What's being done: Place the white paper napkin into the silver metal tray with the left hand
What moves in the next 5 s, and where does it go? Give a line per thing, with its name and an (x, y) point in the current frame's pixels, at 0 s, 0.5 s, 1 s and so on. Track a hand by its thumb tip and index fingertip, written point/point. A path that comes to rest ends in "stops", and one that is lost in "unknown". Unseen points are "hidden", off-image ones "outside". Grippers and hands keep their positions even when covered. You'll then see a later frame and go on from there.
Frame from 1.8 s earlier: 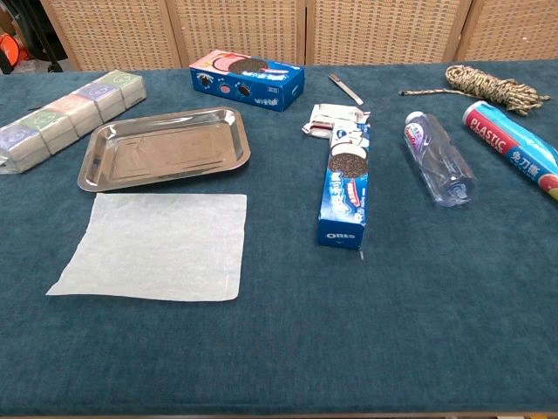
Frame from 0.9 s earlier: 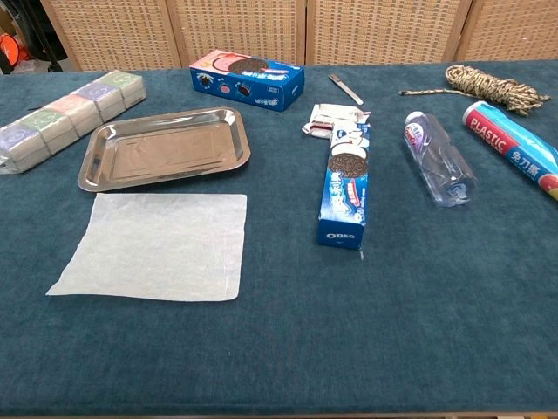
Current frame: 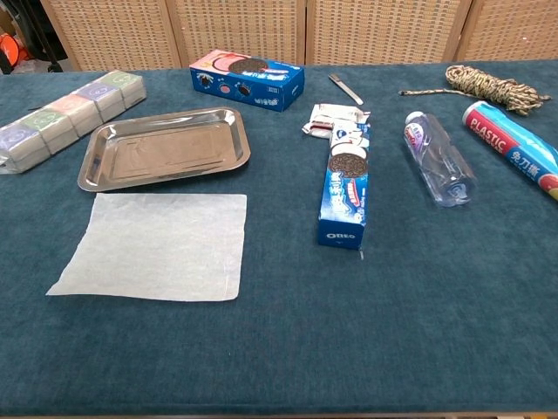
white paper napkin: (159, 247) (159, 247) (159, 247) (159, 247) (159, 247) (159, 247) (159, 248) (161, 241) (155, 238) (142, 249) (138, 236)
left robot hand: outside (15, 239)/(40, 168) (48, 234)/(80, 154) (51, 266)/(102, 181) (60, 293)/(121, 210) (72, 301)/(119, 245) (82, 308)/(125, 265) (88, 308)/(130, 268) (85, 299)/(125, 267) (80, 287)/(92, 278) (75, 246)/(80, 242)

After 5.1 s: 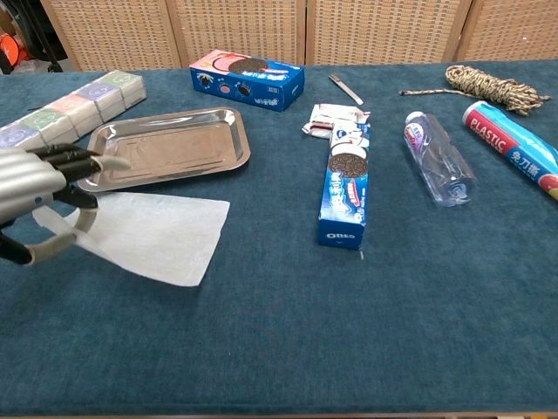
white paper napkin: (138, 232) (98, 167) (85, 112) (80, 99) (98, 151) (109, 146) (141, 143) (166, 142) stops
left robot hand: (74, 237)/(79, 232) (47, 133)/(53, 127) (32, 64)/(36, 58) (27, 61)/(31, 56) (63, 140)/(67, 133) (71, 133)/(76, 126) (104, 143)/(108, 136) (133, 140)/(136, 133) (133, 145)/(137, 138) (111, 140)/(142, 130) (118, 147)/(144, 110)

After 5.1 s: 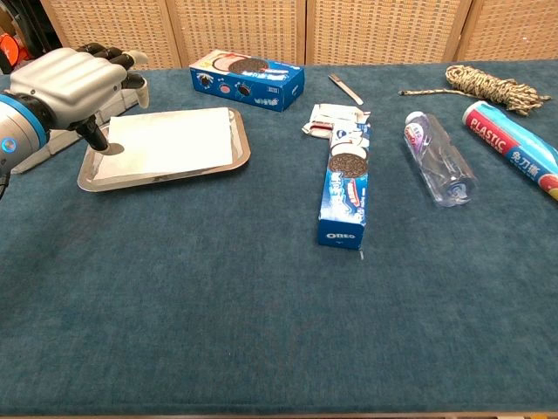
left robot hand: (121, 149)/(144, 106) (137, 163)/(145, 106) (156, 155)/(144, 123) (170, 131)/(148, 127) (171, 142)/(147, 139) (171, 148)/(145, 145) (169, 154)/(143, 155) (167, 158)/(142, 164) (168, 159)/(143, 167) (171, 156)/(146, 163) (172, 91)/(146, 93)

